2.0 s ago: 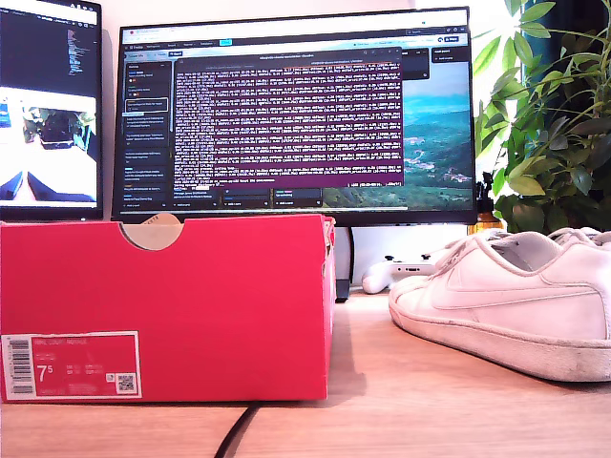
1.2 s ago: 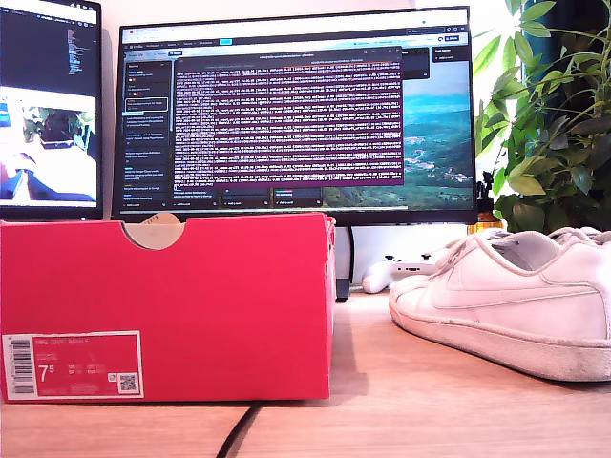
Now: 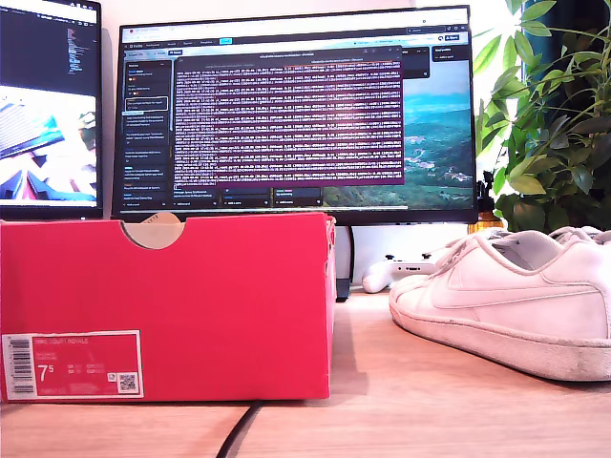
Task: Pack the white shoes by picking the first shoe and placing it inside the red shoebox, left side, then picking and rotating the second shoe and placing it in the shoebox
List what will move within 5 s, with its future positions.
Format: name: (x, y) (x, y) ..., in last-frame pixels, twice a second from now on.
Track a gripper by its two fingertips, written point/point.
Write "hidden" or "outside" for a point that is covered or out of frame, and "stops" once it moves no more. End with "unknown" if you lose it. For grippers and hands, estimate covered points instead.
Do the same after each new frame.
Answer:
white sneaker: (513, 307) (513, 307) (513, 307) (513, 307) (513, 307) (513, 307) (509, 267) (448, 163) (312, 101) (214, 146) (177, 247)
right gripper: outside outside (575, 163)/(609, 172) (548, 188)/(598, 199) (520, 237)/(575, 240) (499, 293)/(544, 279) (475, 260)/(502, 248) (410, 139)/(428, 141) (292, 52)/(311, 58) (203, 91)/(221, 100) (170, 205)/(186, 212)

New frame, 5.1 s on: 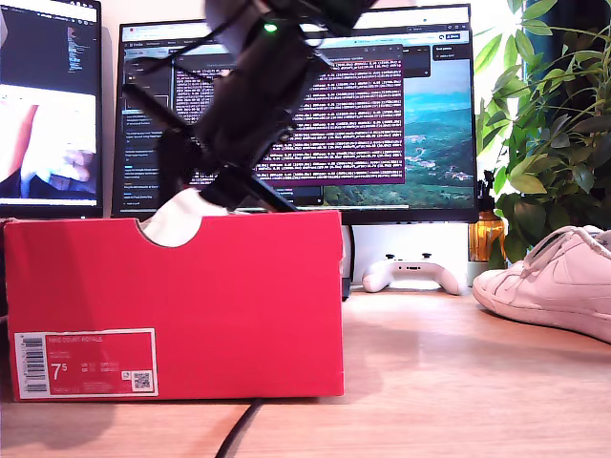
white sneaker: (170, 267) (156, 279) (143, 301) stops
white sneaker: (580, 285) (580, 285) (580, 285) (580, 285) (580, 285) (580, 285) (580, 285) (580, 285) (580, 285) (580, 285) (552, 258)
right gripper: (163, 228)/(179, 235) (148, 217)/(168, 231) (160, 170)/(190, 196) (264, 142)/(300, 163) (409, 185)/(451, 183) (473, 163)/(526, 160) (586, 192)/(597, 180) outside outside outside outside

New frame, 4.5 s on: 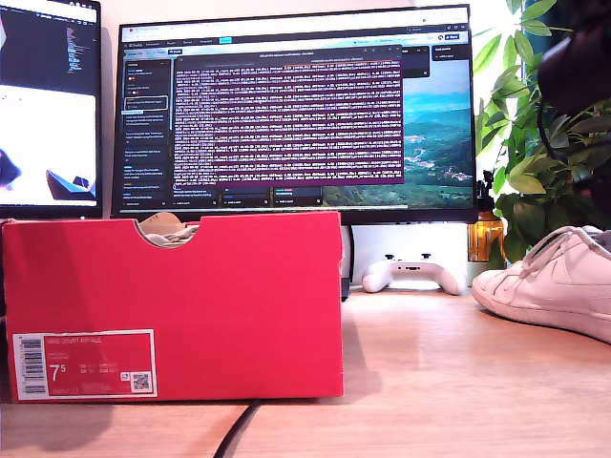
white sneaker: (580, 285) (552, 258) (523, 230) (479, 208) (413, 193) (347, 179) (300, 181) (281, 210) (281, 238) (280, 272) hidden
right gripper: outside outside outside (543, 197)/(553, 190) (461, 168)/(471, 163) (379, 139)/(388, 135) (322, 134)/(331, 131) (301, 164)/(310, 160) (298, 192)/(306, 188) (292, 223)/(301, 218) (288, 211)/(296, 208)

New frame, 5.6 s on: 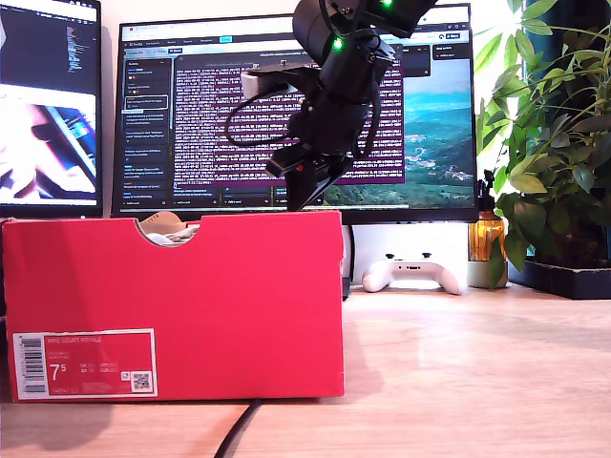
right gripper: (290, 214)/(296, 211) (290, 210)/(295, 209) (294, 220)/(299, 219) (342, 215)/(347, 214) (389, 209)/(394, 208) (436, 193)/(441, 192) (481, 174)/(486, 173) (516, 173)/(522, 172) outside outside outside
left gripper: outside outside outside outside (28, 142)/(32, 136) (31, 120)/(35, 114) (39, 94)/(44, 88) (55, 112)/(59, 105) outside outside outside

